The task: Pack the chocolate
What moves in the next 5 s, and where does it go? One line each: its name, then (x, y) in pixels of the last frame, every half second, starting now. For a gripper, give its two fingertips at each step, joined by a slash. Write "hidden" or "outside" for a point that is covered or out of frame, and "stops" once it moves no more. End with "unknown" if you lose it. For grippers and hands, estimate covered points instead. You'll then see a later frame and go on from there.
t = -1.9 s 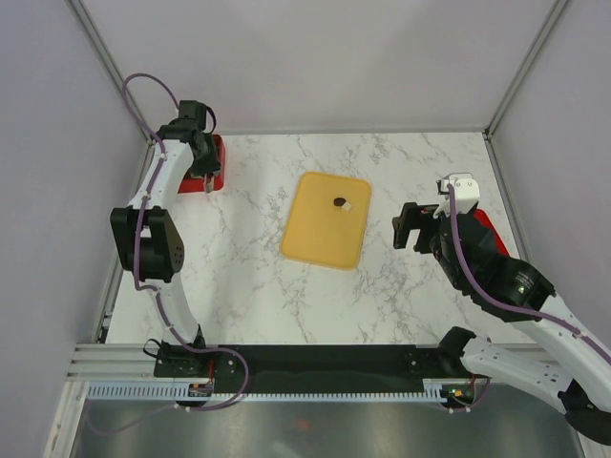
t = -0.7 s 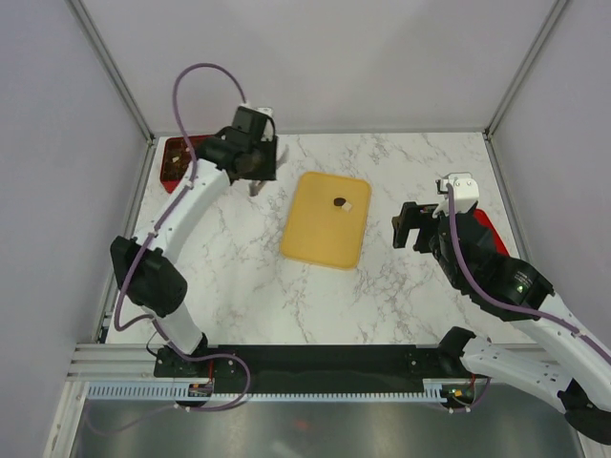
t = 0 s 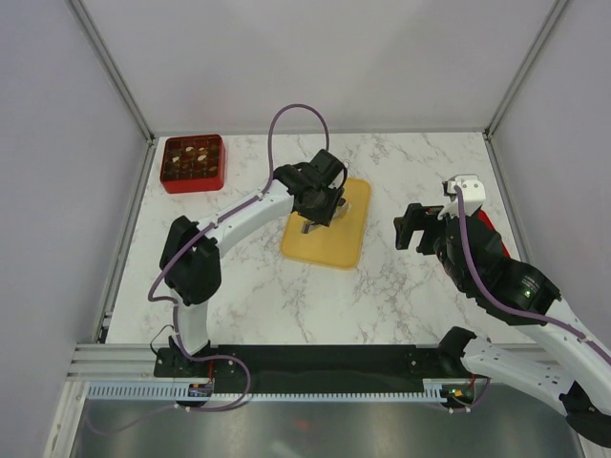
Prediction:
metal tongs: (325, 215) (327, 219) (328, 223) (327, 224) (324, 222) (276, 200) (200, 176) (207, 186) (208, 187) (230, 186) (277, 186)
robot's left gripper: (317, 219)/(328, 223) (321, 223)/(331, 227) (320, 225)/(331, 229) (321, 224)/(333, 228) (319, 225)/(327, 228) (280, 195)/(289, 196) (199, 180)/(207, 178) (204, 195)/(212, 192) (205, 194)/(214, 192) (203, 194)/(216, 190) (259, 184)/(273, 184)

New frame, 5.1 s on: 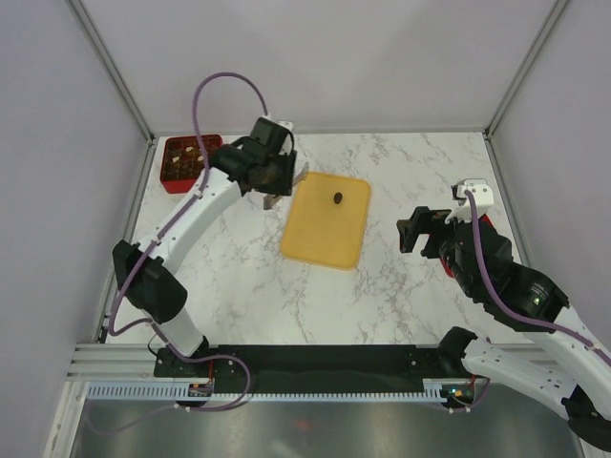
metal tongs: (284, 186) (314, 205) (322, 210) (277, 187) (228, 173) (196, 172) (196, 173) (195, 169) (192, 169) (191, 165) (189, 160)
robot's left gripper: (277, 189)/(291, 191) (312, 211)/(325, 215) (318, 211)/(326, 214) (290, 198)/(298, 200) (208, 175)/(216, 173) (193, 184)/(201, 181) (192, 185)/(200, 183) (191, 181)/(200, 179) (188, 183)/(198, 180) (188, 183)/(199, 179) (189, 173)/(201, 169)

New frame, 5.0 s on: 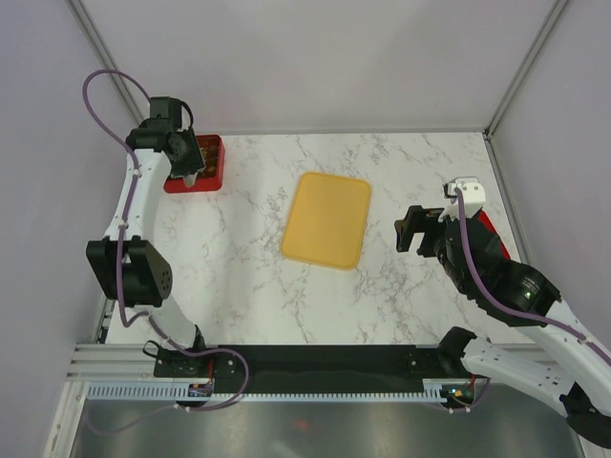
metal tongs: (189, 160) (218, 209) (242, 251) (244, 260) stops
red square lid: (468, 242) (468, 242) (468, 242) (468, 242) (468, 242) (468, 242) (468, 242) (468, 242) (464, 234) (426, 189) (383, 145)
robot's left gripper: (189, 173)/(201, 169) (221, 220)/(234, 217) (232, 257)/(249, 254) (234, 271)/(253, 267) (233, 275)/(259, 269) (236, 258)/(264, 251) (246, 249)/(272, 246) (251, 245)/(274, 245) (250, 231)/(274, 231) (267, 181)/(283, 183) (303, 148)/(300, 151)
robot's right gripper: (397, 221)/(436, 219) (392, 227)/(429, 224) (392, 238)/(428, 236) (390, 241)/(426, 238) (384, 242)/(420, 241) (402, 209)/(433, 218) (445, 207)/(461, 219) (442, 207)/(452, 218) (439, 211)/(439, 211) (404, 155)/(404, 155) (389, 149)/(389, 149)

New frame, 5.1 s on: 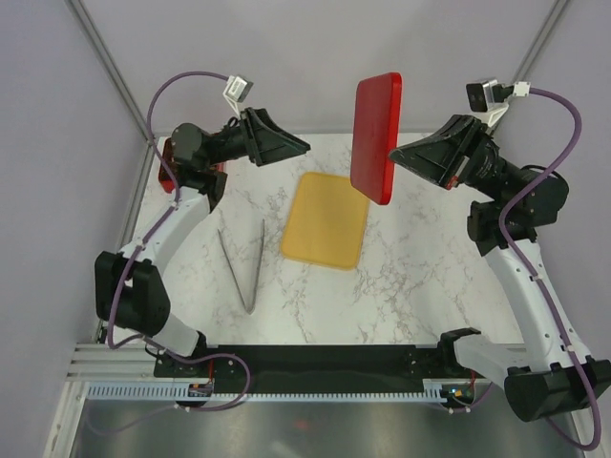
red square lid: (376, 138) (373, 143) (366, 143) (350, 150) (334, 160) (331, 161) (333, 155) (334, 146) (334, 140) (334, 142) (331, 147)
red chocolate box: (193, 163) (193, 163) (193, 163) (193, 163) (193, 163) (193, 163) (193, 163) (193, 163) (193, 163) (193, 163) (203, 171)
robot's left gripper: (310, 145)/(306, 148) (343, 139)/(330, 145) (352, 145)/(343, 143) (327, 138)/(326, 136) (324, 154)/(323, 153) (321, 154)/(321, 153) (304, 166)/(303, 156) (253, 151)/(267, 142) (219, 165)/(228, 163) (213, 171)/(221, 169) (219, 175)/(226, 174)
robot's right gripper: (391, 150)/(391, 150) (398, 156)/(398, 156) (387, 154)/(387, 154) (384, 144)/(384, 145) (374, 169)/(377, 172) (361, 172)/(362, 174) (355, 164)/(355, 166) (358, 141)/(358, 142) (360, 137)/(359, 139) (359, 139)/(359, 140) (359, 143)/(359, 145)

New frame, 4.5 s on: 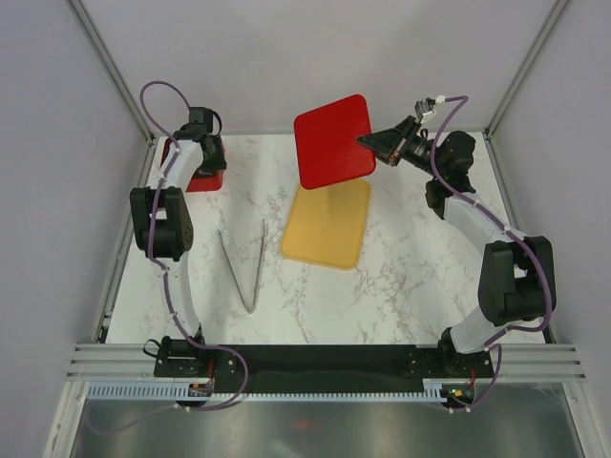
red square lid: (334, 142) (331, 147) (327, 153) (266, 143) (236, 145) (231, 153) (231, 169) (239, 164) (237, 162) (234, 162) (229, 163)
red chocolate box: (193, 163) (204, 171) (215, 179) stops
robot's left gripper: (213, 173)/(222, 171) (221, 176)/(228, 175) (243, 187)/(250, 186) (191, 159)/(203, 150) (204, 169)/(211, 159) (201, 170)/(203, 167) (205, 166)/(207, 162) (197, 171)/(205, 160) (207, 164)/(212, 156) (209, 162)/(210, 160) (199, 161)/(200, 159)
robot's right gripper: (359, 139)/(359, 140) (358, 144)/(359, 145) (347, 148)/(347, 150) (282, 133)/(283, 135) (252, 144)/(253, 146) (250, 147)/(250, 149) (248, 167)/(249, 169) (256, 158)/(256, 160) (254, 149)/(254, 151) (253, 158)/(254, 165) (253, 160)/(256, 169)

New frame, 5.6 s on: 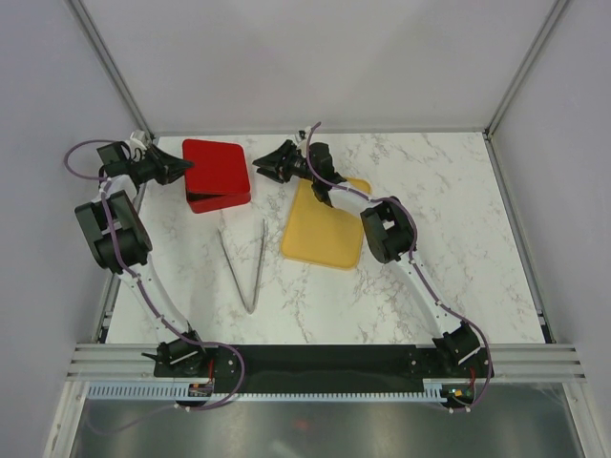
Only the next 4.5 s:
red square lid: (216, 168) (215, 170) (214, 174) (206, 177) stops
robot's left gripper: (192, 166)/(193, 164) (189, 170)/(190, 167) (182, 181)/(187, 171) (179, 183)/(186, 171) (157, 176)/(169, 163) (168, 180)/(180, 168) (172, 181)/(181, 172) (173, 179)/(180, 173) (176, 179)/(182, 173) (178, 177)/(183, 173)
robot's right gripper: (255, 164)/(259, 171) (256, 167)/(261, 174) (256, 173)/(262, 179) (248, 178)/(254, 182) (244, 180)/(250, 184) (240, 183)/(245, 186) stops

